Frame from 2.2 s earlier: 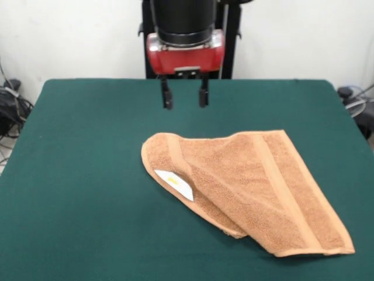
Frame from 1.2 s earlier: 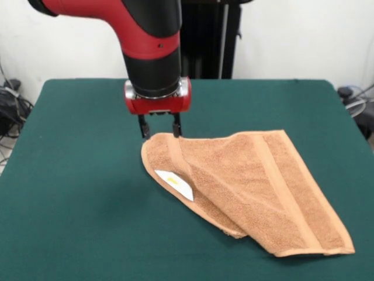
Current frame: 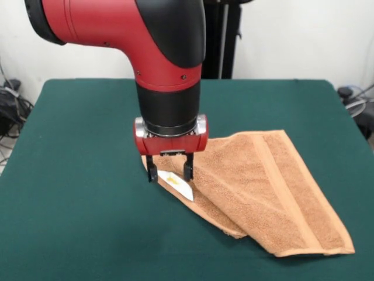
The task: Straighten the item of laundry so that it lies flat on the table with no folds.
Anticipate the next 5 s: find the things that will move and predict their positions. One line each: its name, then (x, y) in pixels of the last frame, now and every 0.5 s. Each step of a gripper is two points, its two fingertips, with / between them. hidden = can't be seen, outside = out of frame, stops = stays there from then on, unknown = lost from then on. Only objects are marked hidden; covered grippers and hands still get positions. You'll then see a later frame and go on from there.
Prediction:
red two-finger gripper: (153, 181)/(188, 180) (167, 190)/(200, 187) (179, 197)/(211, 193) (182, 202)/(213, 197) (179, 201)/(211, 198) (174, 197)/(208, 193) (169, 188)/(205, 185) (169, 191)/(204, 188) (171, 193)/(204, 190) (168, 190)/(202, 187) (165, 189)/(199, 186)

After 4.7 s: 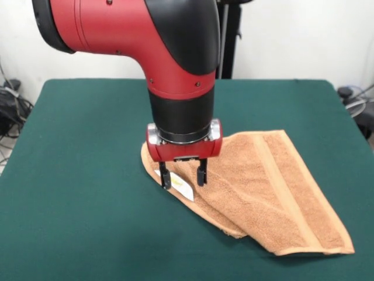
red two-finger gripper: (167, 189)/(201, 186) (164, 188)/(198, 186) (168, 192)/(200, 189) (172, 195)/(203, 191) (174, 198)/(205, 194) (174, 200)/(204, 197) (174, 201)/(203, 198) (177, 201)/(199, 199) (182, 208)/(192, 206) (178, 212)/(193, 210) (172, 215)/(198, 213)

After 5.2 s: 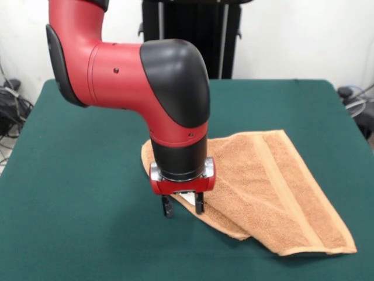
red two-finger gripper: (169, 217)/(199, 214) (166, 212)/(197, 209) (164, 209)/(196, 207) (165, 215)/(196, 212) (167, 216)/(198, 214) (175, 216)/(206, 214) (187, 216)/(218, 213) (193, 220)/(224, 217) (193, 221)/(224, 218) (200, 222)/(211, 221) (199, 222)/(210, 221)

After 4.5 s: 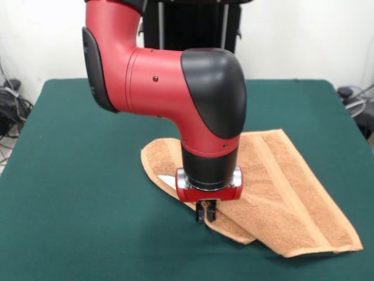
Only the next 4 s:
orange towel: (255, 189) (254, 189) (254, 189) (253, 187) (239, 194) (229, 195) (226, 197) stops
red two-finger gripper: (200, 222)/(211, 221) (199, 222)/(210, 221) (197, 221)/(208, 220) (195, 214)/(206, 212) (155, 199)/(168, 201) (130, 194)/(142, 195) (114, 193)/(144, 194) (112, 188)/(148, 189) (162, 179)/(203, 178)

